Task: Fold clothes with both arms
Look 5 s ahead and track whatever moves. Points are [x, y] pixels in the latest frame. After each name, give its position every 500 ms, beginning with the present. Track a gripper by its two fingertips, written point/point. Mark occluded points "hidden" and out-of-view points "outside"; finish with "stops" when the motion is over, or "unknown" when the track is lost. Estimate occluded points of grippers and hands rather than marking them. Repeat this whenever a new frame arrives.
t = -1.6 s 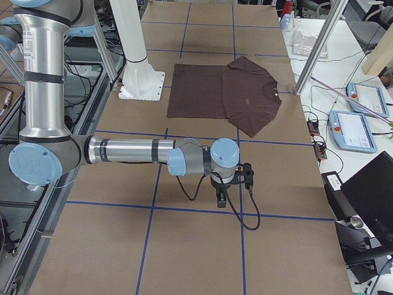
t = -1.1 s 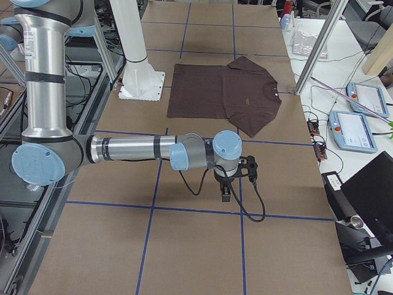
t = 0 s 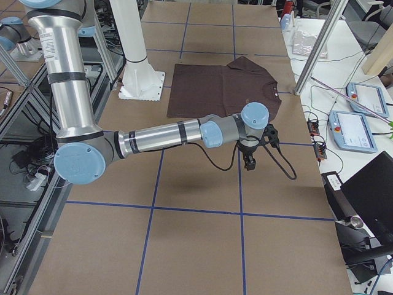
robot's left gripper: outside [248, 1]/[245, 5] [249, 4]/[246, 8] [249, 5]/[247, 9] [250, 5]/[247, 9] [250, 5]/[247, 9] [250, 5]/[247, 9] [250, 5]/[248, 9] [250, 5]/[248, 9] [251, 6]/[249, 10] [251, 19]/[250, 23]
robot's right gripper: [241, 148]/[247, 167] [253, 133]/[257, 150] [256, 124]/[258, 138] [253, 125]/[254, 138] [250, 128]/[252, 141] [250, 129]/[251, 139] [252, 131]/[252, 133] [255, 118]/[256, 118] [255, 98]/[255, 98] [252, 93]/[253, 97] [249, 85]/[251, 96]

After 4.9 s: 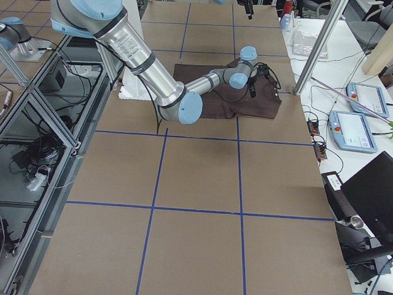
robot's left gripper: [252, 15]/[250, 20] [248, 34]/[247, 39] [248, 41]/[248, 47] [245, 49]/[247, 55] [243, 52]/[244, 58] [242, 55]/[243, 60] [242, 56]/[243, 61] [243, 59]/[243, 59] [246, 59]/[246, 60] [243, 70]/[243, 70] [243, 76]/[244, 79]
robot's right gripper: [249, 86]/[252, 97] [244, 85]/[246, 97] [236, 84]/[237, 96] [235, 84]/[236, 96] [235, 85]/[236, 97] [235, 85]/[236, 98] [235, 86]/[236, 98] stops

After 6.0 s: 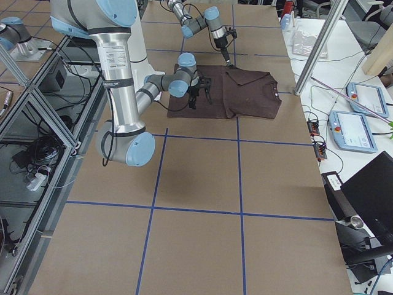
robot's left gripper: [227, 61]/[229, 66] [225, 59]/[227, 63] [225, 58]/[227, 63] [225, 58]/[227, 62] [225, 58]/[227, 62] [225, 58]/[227, 63] [225, 58]/[227, 63] [215, 59]/[217, 64] [194, 60]/[197, 65] [184, 61]/[187, 67] [181, 61]/[184, 67]
robot's right gripper: [199, 96]/[196, 108] [176, 105]/[173, 117] [172, 110]/[168, 122] [170, 110]/[166, 121] [169, 112]/[167, 120] [168, 114]/[167, 117] [168, 115]/[168, 115] [169, 111]/[169, 111] [169, 108]/[169, 108] [171, 105]/[171, 105] [172, 104]/[171, 104]

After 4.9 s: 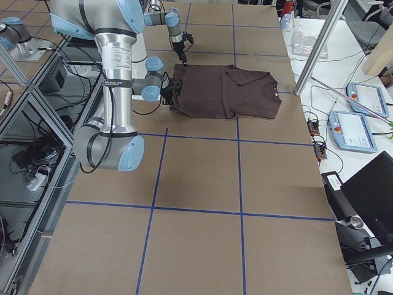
robot's left gripper: [181, 61]/[185, 67] [177, 61]/[180, 68] [176, 62]/[179, 68] [177, 64]/[179, 67] [179, 65]/[179, 66] [177, 61]/[180, 66] [175, 59]/[179, 66] [175, 60]/[178, 67] stops

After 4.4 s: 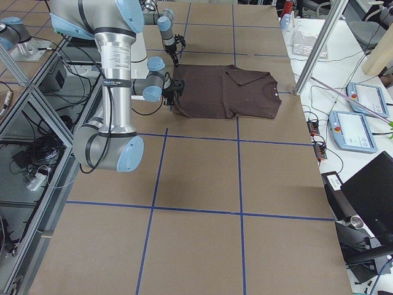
dark brown T-shirt: [224, 92] [223, 92] [222, 91] [222, 90] [212, 88] [208, 88] [213, 89] [219, 89] [225, 89] [231, 90] [233, 89]
robot's left gripper: [175, 63]/[177, 67] [175, 65]/[176, 66] [175, 65]/[175, 65] [174, 60]/[175, 60] [168, 54]/[168, 54] [163, 47]/[163, 48] [174, 45]/[174, 45] [197, 43]/[197, 43] [217, 49]/[218, 49] [234, 52]/[234, 52] [243, 55]/[243, 55]
robot's right gripper: [173, 104]/[173, 105] [173, 105]/[173, 105] [173, 104]/[173, 105] [171, 103]/[171, 103] [160, 99]/[159, 99] [155, 96]/[155, 97] [173, 95]/[173, 95] [207, 97]/[207, 97] [232, 98]/[232, 98] [247, 102]/[247, 102] [255, 104]/[255, 104]

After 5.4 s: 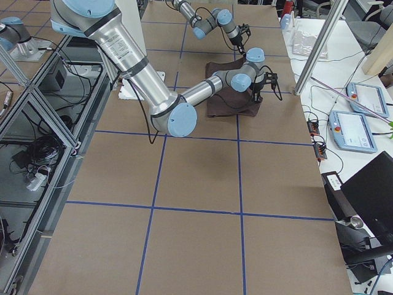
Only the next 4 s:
dark brown T-shirt: [234, 89] [234, 90] [233, 90] [233, 90] [233, 90] [228, 93] [220, 98] [213, 102] [199, 107]
robot's right gripper: [257, 102]/[257, 102] [256, 101]/[255, 104] [243, 98]/[242, 110] [221, 104]/[218, 117] [213, 107]/[211, 118] [211, 110]/[210, 118] [209, 114]/[209, 114] [182, 118]/[182, 119] [154, 115]/[154, 115]

